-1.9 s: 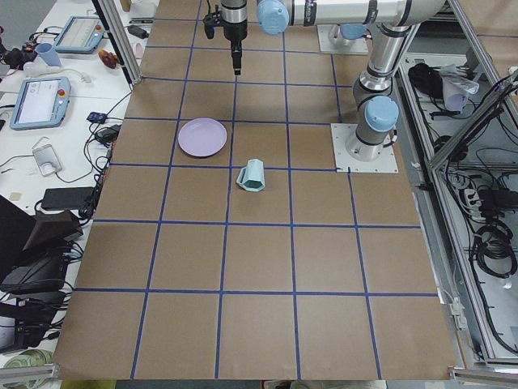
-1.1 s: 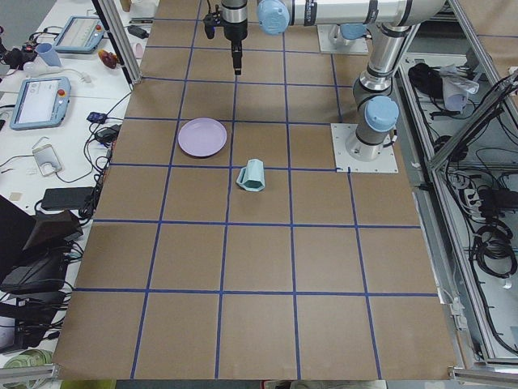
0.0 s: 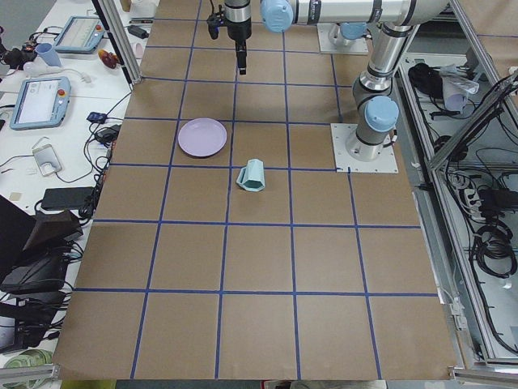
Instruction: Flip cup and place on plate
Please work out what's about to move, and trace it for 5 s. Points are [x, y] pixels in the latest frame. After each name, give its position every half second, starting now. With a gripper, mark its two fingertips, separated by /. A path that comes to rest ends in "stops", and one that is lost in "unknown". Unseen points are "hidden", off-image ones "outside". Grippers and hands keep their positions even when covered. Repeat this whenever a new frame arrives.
robot's left gripper: [243, 75]/[242, 59] [243, 76]/[242, 60] [242, 79]/[240, 63] [241, 87]/[238, 71] [241, 105]/[237, 87] [241, 129]/[239, 108] [248, 158]/[246, 135] [253, 181]/[251, 156] [250, 187]/[250, 163] stops

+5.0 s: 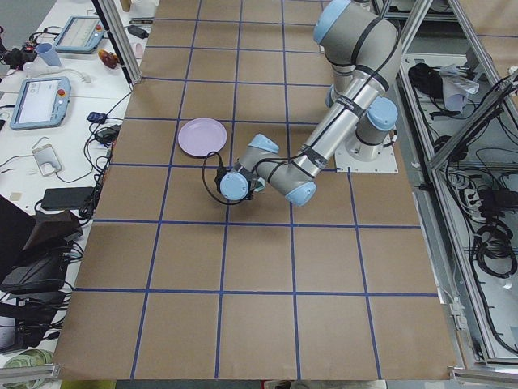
mint green faceted cup: [252, 176] [251, 176] [251, 177] [249, 177] [244, 176] [228, 164] [207, 148] [198, 126] [197, 122] [198, 125] [199, 129]
robot's left gripper: [252, 188]/[252, 166] [250, 185]/[250, 162] [249, 174]/[249, 166] [247, 172]/[247, 167] [243, 169]/[243, 167] [231, 159]/[231, 157] [209, 141]/[210, 139] [200, 119]/[200, 117] [200, 115]/[200, 114] [202, 121]/[202, 120] [203, 125]/[204, 123]

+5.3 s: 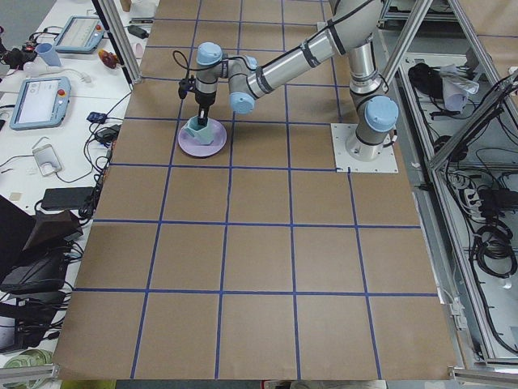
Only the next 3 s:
robot's left gripper: [203, 126]/[203, 124] [203, 124]/[206, 112] [205, 111]/[207, 95] [213, 92]/[213, 75] [227, 82]/[226, 65] [238, 78]/[237, 62] [241, 81]/[240, 65]

